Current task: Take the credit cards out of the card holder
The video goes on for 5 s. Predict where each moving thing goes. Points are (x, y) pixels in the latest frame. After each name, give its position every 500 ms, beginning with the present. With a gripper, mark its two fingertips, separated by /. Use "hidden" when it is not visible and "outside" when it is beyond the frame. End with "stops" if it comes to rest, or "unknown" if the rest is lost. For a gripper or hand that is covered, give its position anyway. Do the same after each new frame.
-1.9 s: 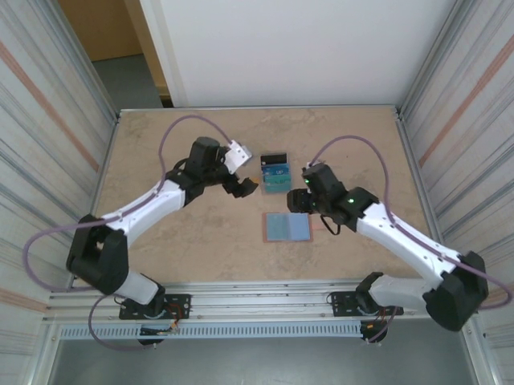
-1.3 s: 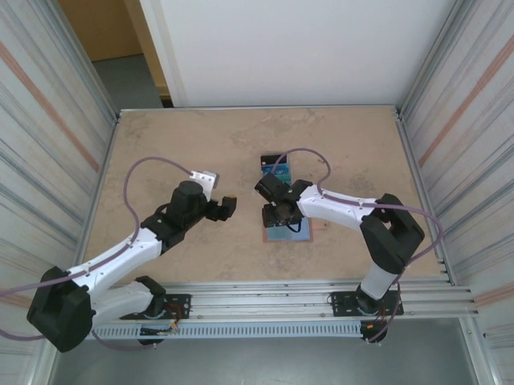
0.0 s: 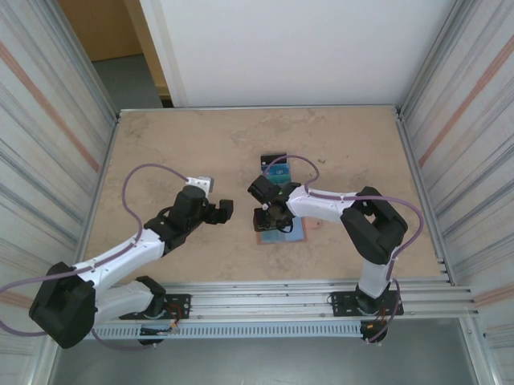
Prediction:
robot's left gripper: (201, 198)/(228, 201) (202, 196)/(229, 199) (202, 195)/(229, 199) (202, 196)/(229, 200) (202, 194)/(229, 198) (206, 194)/(234, 201) (216, 201)/(243, 209) (226, 207)/(252, 217) (236, 211)/(261, 222) (240, 209)/(265, 221) (216, 199)/(244, 202)
robot's right gripper: (260, 228)/(270, 226) (259, 230)/(272, 227) (260, 234)/(273, 231) (262, 237)/(275, 234) (266, 235)/(271, 234) (272, 229)/(274, 229) (274, 226)/(275, 226) (270, 226)/(271, 226) (269, 224)/(273, 224) (276, 214)/(284, 216) (274, 223)/(278, 222)

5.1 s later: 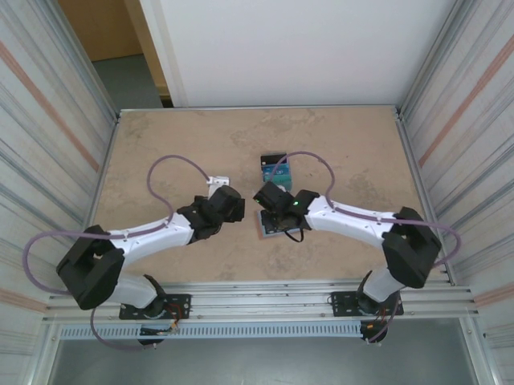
robot's left gripper: (209, 200)/(238, 201) (196, 206)/(225, 206) (197, 207)/(226, 206) (198, 207)/(226, 206) (198, 207)/(226, 206) (198, 207)/(226, 206) (198, 207)/(226, 206) (198, 206)/(227, 206) (208, 204)/(237, 206) (219, 205)/(248, 209) (230, 207)/(258, 212)
robot's right gripper: (270, 224)/(274, 223) (260, 231)/(268, 229) (262, 235)/(270, 232) (262, 234)/(269, 232) (261, 234)/(270, 231) (263, 234)/(267, 232) (264, 233)/(266, 233) (262, 233)/(263, 232) (268, 228)/(269, 228) (279, 224)/(279, 224) (286, 224)/(287, 224)

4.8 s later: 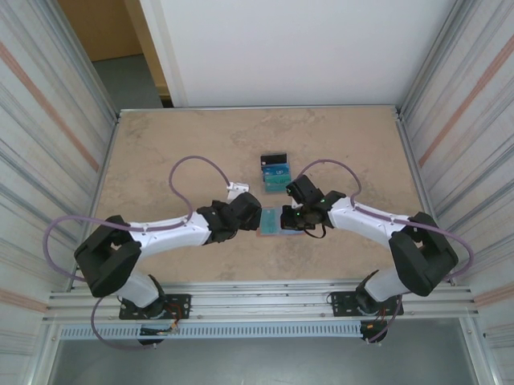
robot's left gripper: (226, 206)/(255, 211) (234, 209)/(262, 214) (237, 209)/(265, 215) (234, 209)/(262, 215) (232, 212)/(259, 217) (231, 213)/(258, 218) (230, 214)/(257, 219) (232, 213)/(259, 218) stops
robot's right gripper: (284, 224)/(285, 224) (289, 224)/(292, 224) (304, 223)/(310, 224) (302, 218)/(304, 219) (278, 216)/(279, 217) (280, 218)/(283, 219) (280, 219)/(283, 219) (277, 216)/(281, 216) (275, 219)/(279, 220) stops

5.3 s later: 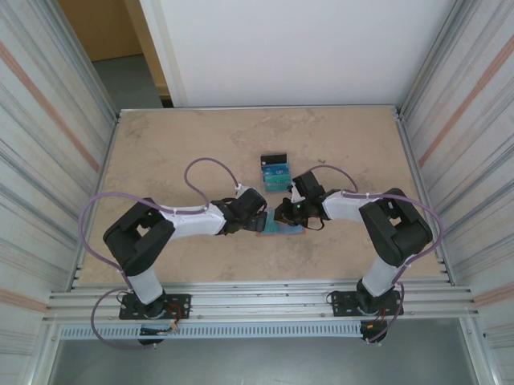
teal credit card: (270, 221) (269, 221) (268, 219) (270, 219) (272, 219) (273, 219) (274, 219) (275, 219) (277, 219) (284, 213) (287, 210)
robot's left gripper: (234, 213)/(261, 218) (234, 213)/(260, 218) (234, 214)/(260, 218) (234, 214)/(260, 218) (234, 213)/(260, 218) (234, 210)/(260, 217) (242, 209)/(268, 217) (241, 213)/(267, 221) (241, 213)/(267, 221) (241, 208)/(267, 217) (247, 183)/(270, 202)
robot's right gripper: (274, 219)/(277, 220) (273, 218)/(275, 220) (272, 216)/(273, 217) (275, 216)/(276, 217) (280, 216)/(281, 216) (281, 217)/(281, 217) (281, 217)/(282, 217) (279, 217)/(281, 219) (277, 220)/(278, 221) (290, 214)/(290, 214) (285, 210)/(285, 210)

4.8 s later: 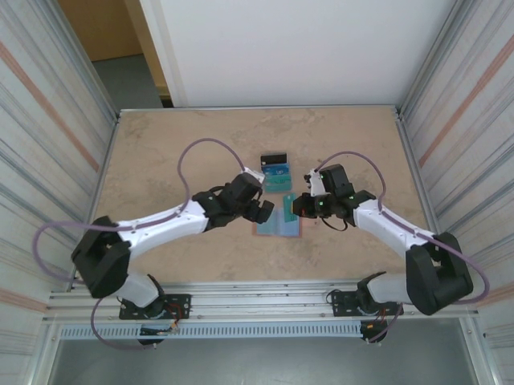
teal credit card: (290, 208) (284, 212) (277, 217) (271, 214) (265, 203) (263, 194) (264, 194) (267, 201) (271, 213) (272, 211) (273, 196)
robot's left gripper: (241, 193)/(267, 205) (255, 186)/(269, 206) (268, 209)/(270, 217) (271, 218)/(271, 219) (257, 204)/(257, 204) (259, 197)/(259, 197) (260, 197)/(260, 197) (249, 190)/(255, 204) (262, 197)/(264, 213) (268, 210)/(269, 213) (265, 193)/(265, 193)
robot's right gripper: (292, 209)/(292, 209) (280, 213)/(281, 213) (277, 219)/(277, 218) (275, 221)/(281, 211) (283, 215)/(291, 204) (274, 204)/(278, 193) (270, 197)/(270, 197) (274, 205)/(274, 205) (278, 216)/(278, 215) (278, 218)/(278, 218) (283, 209)/(297, 194)

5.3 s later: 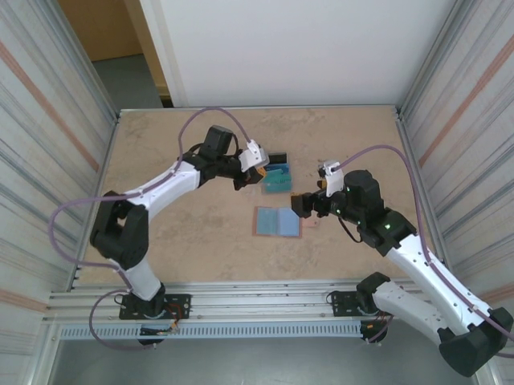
robot's left gripper: (267, 175)/(267, 175) (276, 171)/(276, 171) (278, 173)/(278, 173) (277, 176)/(277, 176) (276, 174)/(277, 178) (268, 162)/(273, 173) (258, 181)/(272, 208) (248, 211)/(266, 236) (238, 224)/(261, 244) (227, 228)/(254, 244) (225, 228)/(252, 244)
robot's right gripper: (293, 195)/(318, 184) (303, 188)/(331, 184) (307, 186)/(335, 183) (310, 187)/(338, 184) (310, 187)/(338, 184) (309, 192)/(336, 191) (300, 206)/(322, 206) (284, 214)/(300, 213) (267, 216)/(279, 214) (251, 217)/(266, 213) (250, 218)/(265, 214)

